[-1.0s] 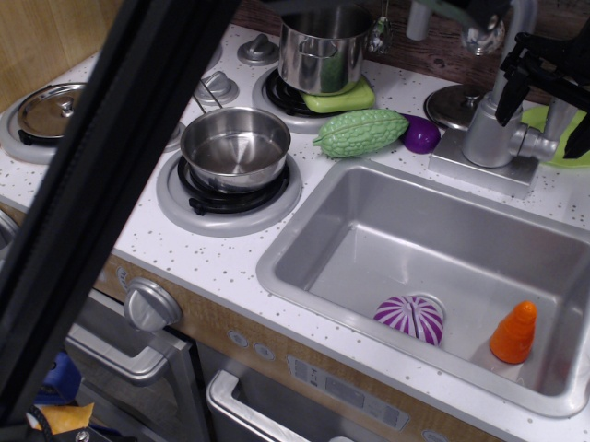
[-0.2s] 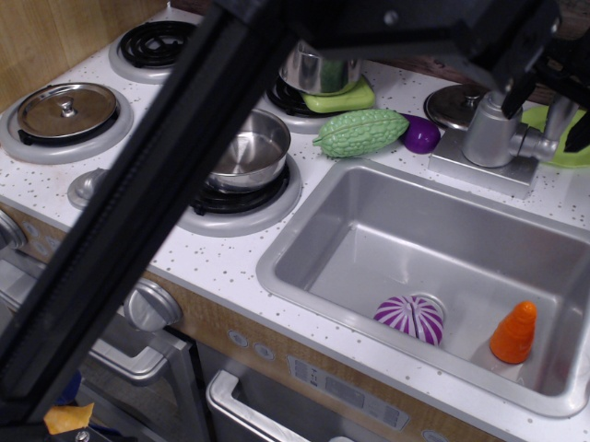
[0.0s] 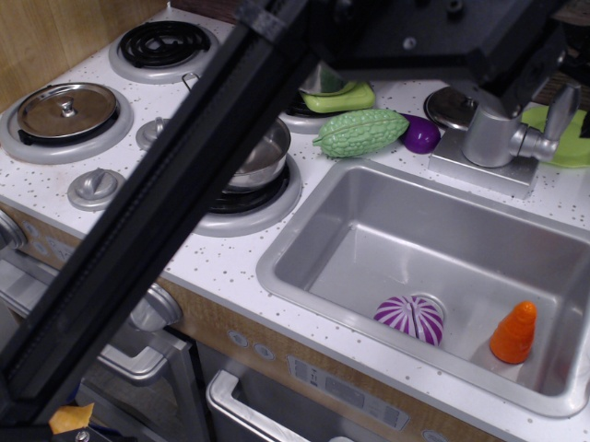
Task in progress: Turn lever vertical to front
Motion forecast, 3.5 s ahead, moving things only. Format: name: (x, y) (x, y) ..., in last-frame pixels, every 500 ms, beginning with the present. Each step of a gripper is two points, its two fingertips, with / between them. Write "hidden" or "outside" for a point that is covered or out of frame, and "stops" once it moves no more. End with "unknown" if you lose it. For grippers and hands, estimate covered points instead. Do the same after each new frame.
silver faucet lever: (556, 123) (556, 124) (554, 127) (548, 143) (542, 156) (539, 161) stops
black gripper: (521, 107)/(582, 137) (533, 105)/(585, 128) (534, 123)/(571, 138) (529, 176)/(556, 186) (525, 245)/(538, 250) (517, 198)/(530, 204) (495, 168)/(507, 172) (473, 159)/(486, 165)

